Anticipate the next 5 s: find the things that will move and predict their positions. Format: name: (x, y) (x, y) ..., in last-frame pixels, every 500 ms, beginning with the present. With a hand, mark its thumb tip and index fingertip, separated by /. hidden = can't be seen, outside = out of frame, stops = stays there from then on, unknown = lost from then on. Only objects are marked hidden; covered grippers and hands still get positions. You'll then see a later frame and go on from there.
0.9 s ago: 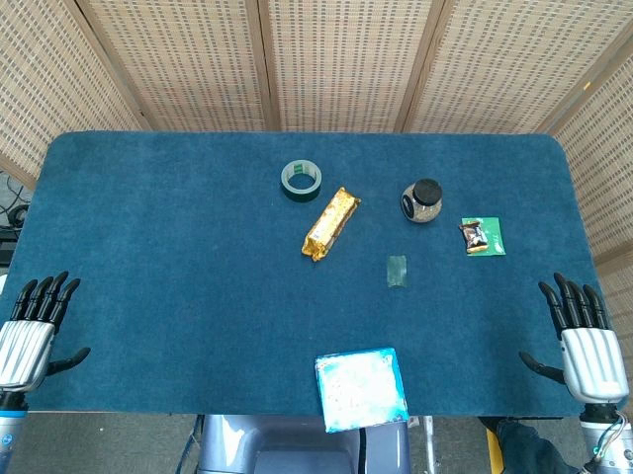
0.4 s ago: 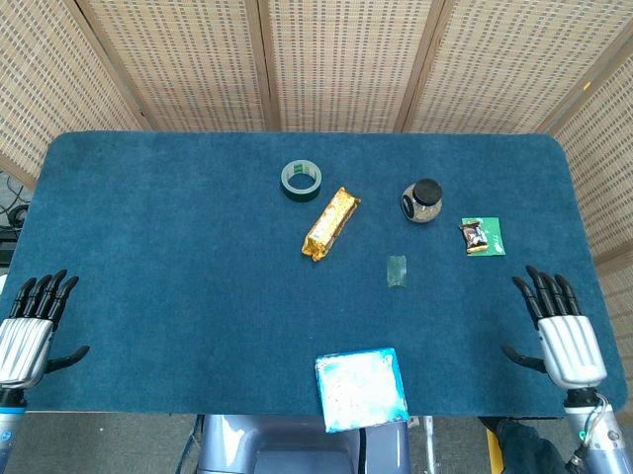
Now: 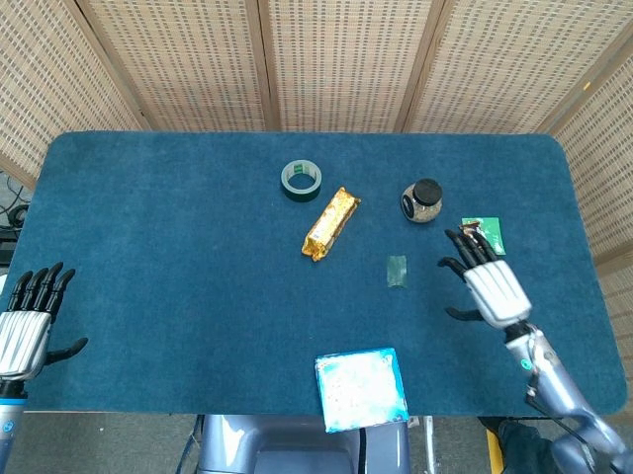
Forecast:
strip of green tape: (397, 272) (397, 272) (397, 272) (397, 272) (397, 271) (397, 266) (397, 267) (397, 268) (395, 267) (441, 203) (465, 230)
right robot hand: (446, 310)/(439, 264) (393, 293)/(382, 258) (393, 285)/(383, 258) (395, 279)/(385, 258) (397, 279)/(388, 253) (399, 272)/(391, 251) (399, 271)/(391, 256) (398, 269)/(392, 260) (395, 266)/(390, 258) (450, 204)/(449, 191) (476, 226)/(480, 186)

